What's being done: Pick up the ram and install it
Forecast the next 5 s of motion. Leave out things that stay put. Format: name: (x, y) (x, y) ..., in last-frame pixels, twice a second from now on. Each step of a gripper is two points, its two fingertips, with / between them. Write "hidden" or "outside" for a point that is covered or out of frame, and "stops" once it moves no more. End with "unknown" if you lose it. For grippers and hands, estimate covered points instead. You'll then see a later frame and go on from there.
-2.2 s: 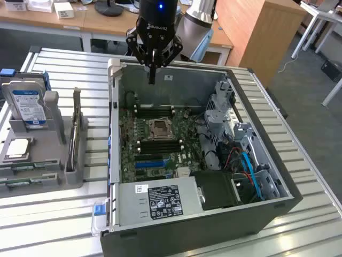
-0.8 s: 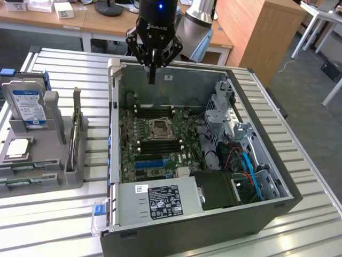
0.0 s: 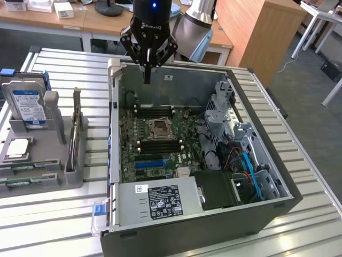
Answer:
black two-finger gripper: (145, 84)/(149, 84) (144, 84)/(147, 84) (142, 84)/(145, 84) (140, 83)/(143, 83) (137, 83)/(140, 83) (133, 83)/(137, 83) (130, 83)/(133, 83) (126, 83)/(129, 83) (122, 83)/(125, 83) (117, 82)/(121, 82) (111, 82)/(115, 82)

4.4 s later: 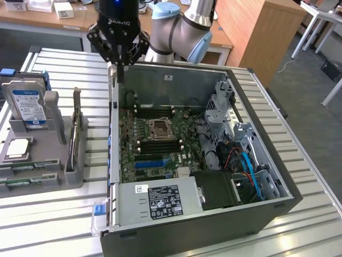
black two-finger gripper: (119, 82)/(122, 82) (112, 82)/(116, 82) (106, 82)/(109, 82) (99, 82)/(103, 82) (92, 82)/(96, 82) (84, 82)/(88, 82) (76, 82)/(80, 82) (68, 82)/(72, 82) (59, 82)/(63, 82) (50, 82)/(55, 82) (42, 82)/(46, 82)

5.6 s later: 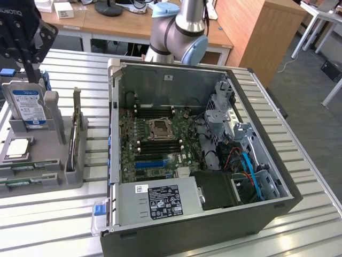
black two-finger gripper: (32, 82)/(36, 82) (21, 82)/(26, 82) (11, 82)/(16, 82) (7, 82)/(11, 82) (6, 84)/(11, 84) (5, 87)/(10, 87) (3, 89)/(8, 89) (3, 91)/(7, 91) stops

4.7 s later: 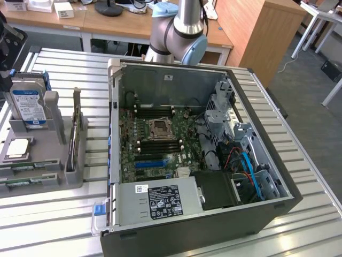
black two-finger gripper: (2, 92)/(7, 92) (2, 92)/(7, 92) (2, 92)/(7, 92) (2, 92)/(7, 92) (1, 93)/(6, 93) (1, 94)/(5, 94) (0, 95)/(4, 95) (0, 96)/(3, 96) (0, 96)/(2, 96) stops

